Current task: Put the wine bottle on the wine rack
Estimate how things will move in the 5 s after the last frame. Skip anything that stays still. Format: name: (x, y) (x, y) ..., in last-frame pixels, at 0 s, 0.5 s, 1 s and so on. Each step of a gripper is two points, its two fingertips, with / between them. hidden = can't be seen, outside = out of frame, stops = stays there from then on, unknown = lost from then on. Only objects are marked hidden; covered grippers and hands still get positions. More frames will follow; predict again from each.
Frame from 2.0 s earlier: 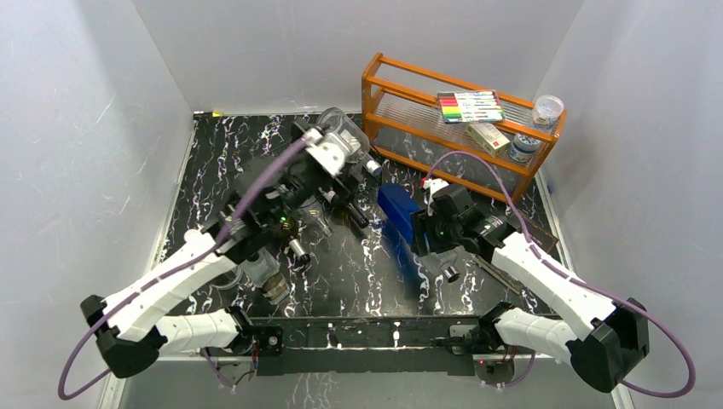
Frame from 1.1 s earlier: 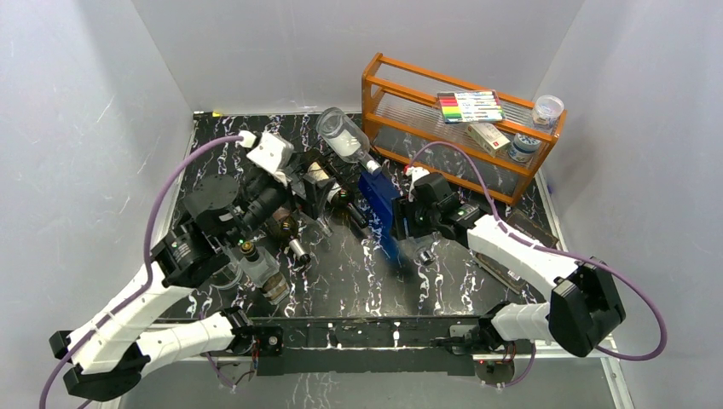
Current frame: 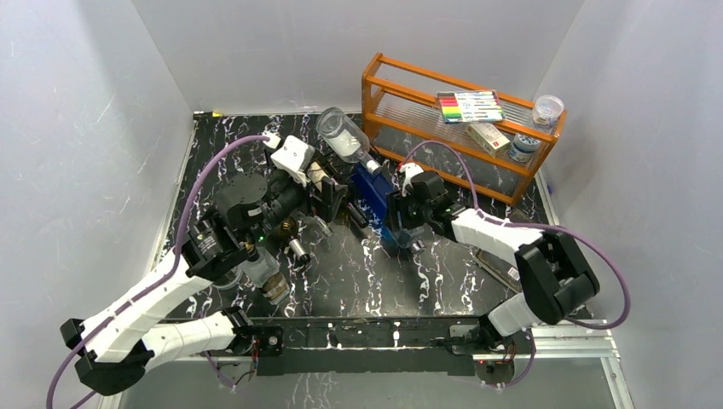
blue square bottle: (382, 204) (372, 193) (365, 185) (361, 182) (359, 181) (358, 180) stops
robot's left gripper: (311, 163)/(347, 184) (320, 164)/(355, 186) (320, 164)/(355, 186) (319, 165)/(354, 187) (316, 167)/(351, 189) (312, 174)/(347, 197) (309, 175)/(343, 198) (304, 174)/(339, 197) (298, 158)/(336, 181) (270, 129)/(312, 151) (229, 112)/(276, 131)
robot's right gripper: (385, 222)/(402, 216) (373, 206)/(390, 199) (370, 201)/(386, 195) (365, 191)/(385, 182) (366, 189)/(390, 180) (379, 209)/(403, 201) (376, 206)/(393, 200) (370, 201)/(391, 193) (378, 188)/(404, 178) (311, 246)/(332, 224) (252, 255)/(271, 229)

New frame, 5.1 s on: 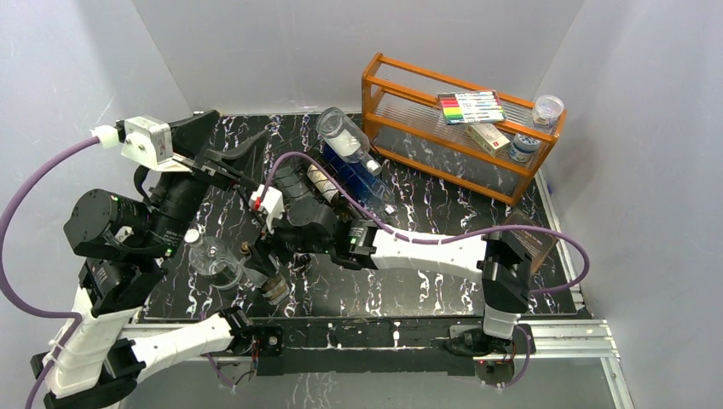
clear square bottle with black and gold label: (265, 275) (268, 277) (271, 280) (325, 263) (365, 250) (381, 248) (382, 250) (382, 245) (383, 235) (389, 220) (385, 224)
robot's left gripper: (220, 110)/(269, 127) (219, 113)/(269, 130) (222, 116)/(272, 136) (269, 144)/(312, 164) (329, 192)/(358, 213) (357, 235)/(374, 254) (366, 240)/(380, 261) (376, 252)/(387, 274) (375, 254)/(382, 272) (368, 226)/(376, 249) (369, 200)/(372, 223)
robot's right gripper: (245, 262)/(260, 236) (242, 256)/(249, 243) (260, 252)/(266, 242) (329, 229)/(336, 221) (378, 210)/(386, 206) (383, 215)/(390, 210) (384, 217)/(391, 211) (386, 219)/(392, 213) (387, 218)/(393, 213) (392, 218)/(410, 204) (394, 223)/(415, 210)

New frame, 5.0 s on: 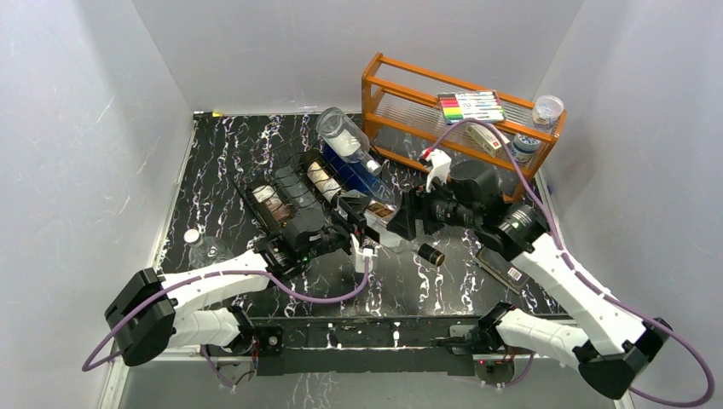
clear square bottle with black and gold label: (385, 224) (381, 223) (378, 219) (382, 212) (392, 203) (391, 201) (360, 188) (329, 175) (326, 166) (322, 159) (323, 160)
robot's left gripper: (370, 200)/(370, 221) (368, 198)/(366, 217) (366, 194)/(364, 213) (366, 188)/(365, 212) (360, 175)/(365, 210) (325, 154)/(350, 190) (272, 128)/(317, 158) (258, 127)/(305, 156) (262, 131)/(308, 160) (263, 132)/(309, 162) (244, 108)/(296, 140)
robot's right gripper: (387, 225)/(409, 214) (378, 240)/(398, 230) (378, 242)/(397, 233) (383, 237)/(402, 226) (394, 230)/(413, 218) (392, 226)/(411, 214) (366, 206)/(386, 196) (330, 189)/(351, 179) (324, 185)/(345, 176) (320, 179)/(344, 169) (306, 152)/(335, 140)

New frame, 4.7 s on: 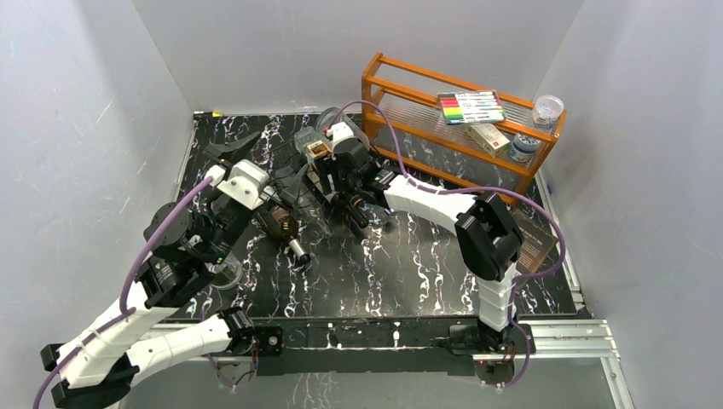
clear round bottle with dark label: (216, 262) (216, 262) (216, 262) (216, 262) (216, 262) (225, 267) (258, 277) (307, 285) (343, 275) (373, 259) (374, 258)
robot's left gripper: (263, 132)/(309, 162) (246, 109)/(297, 141) (219, 92)/(277, 123) (192, 86)/(255, 104) (190, 84)/(252, 102) (215, 89)/(273, 111) (225, 105)/(279, 124) (241, 139)/(289, 154) (288, 170)/(326, 187) (333, 222)/(358, 242) (359, 231)/(379, 248)
robot's right gripper: (321, 181)/(344, 171) (309, 152)/(338, 140) (246, 216)/(268, 192) (198, 265)/(217, 238) (187, 252)/(201, 233) (200, 252)/(207, 241) (257, 263)/(263, 251) (306, 266)/(313, 256) (357, 235)/(366, 229) (385, 222)/(394, 221) (383, 225)/(392, 225)

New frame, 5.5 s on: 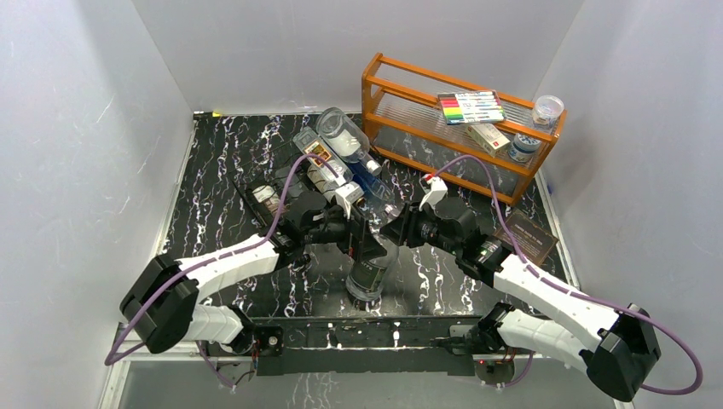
robot's left gripper: (370, 237)/(387, 252) (376, 241)/(392, 256) (376, 243)/(389, 263) (377, 245)/(388, 267) (378, 239)/(385, 270) (378, 226)/(383, 259) (382, 235)/(386, 268) (383, 241)/(386, 273) (382, 240)/(386, 272) (374, 243)/(385, 279) (349, 218)/(373, 246)
robot's right gripper: (381, 229)/(389, 228) (381, 230)/(389, 229) (381, 231)/(389, 230) (382, 236)/(391, 234) (384, 225)/(401, 221) (398, 233)/(417, 231) (389, 252)/(407, 249) (387, 266)/(404, 261) (389, 265)/(397, 262) (391, 273)/(400, 270) (394, 284)/(402, 281)

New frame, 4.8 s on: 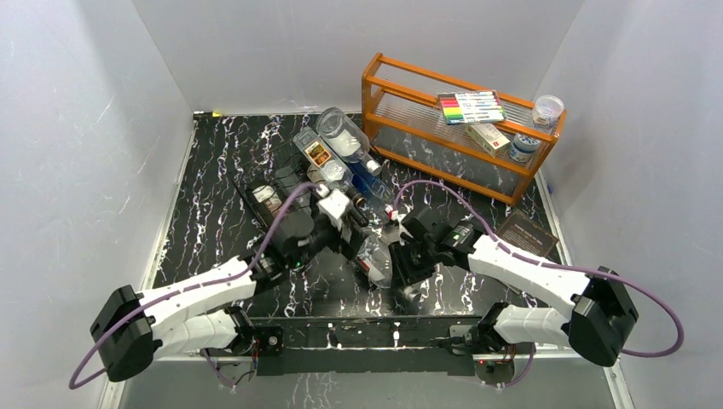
clear round bottle with dark label: (378, 261) (388, 255) (391, 250) (395, 245) (399, 241) (400, 238) (398, 238) (396, 240) (399, 242) (394, 248) (392, 250)
robot's left gripper: (343, 210)/(369, 234) (337, 215)/(367, 224) (338, 217)/(369, 224) (330, 215)/(361, 221) (328, 215)/(360, 221) (328, 215)/(360, 221) (326, 209)/(357, 212) (324, 206)/(354, 207) (329, 205)/(359, 205) (349, 219)/(374, 220) (363, 219)/(381, 221)
robot's right gripper: (394, 287)/(403, 284) (401, 285)/(411, 282) (401, 281)/(415, 278) (406, 277)/(421, 274) (404, 275)/(421, 271) (403, 270)/(415, 268) (405, 273)/(416, 270) (410, 275)/(421, 271) (409, 273)/(420, 269) (404, 279)/(414, 274) (404, 281)/(414, 278)

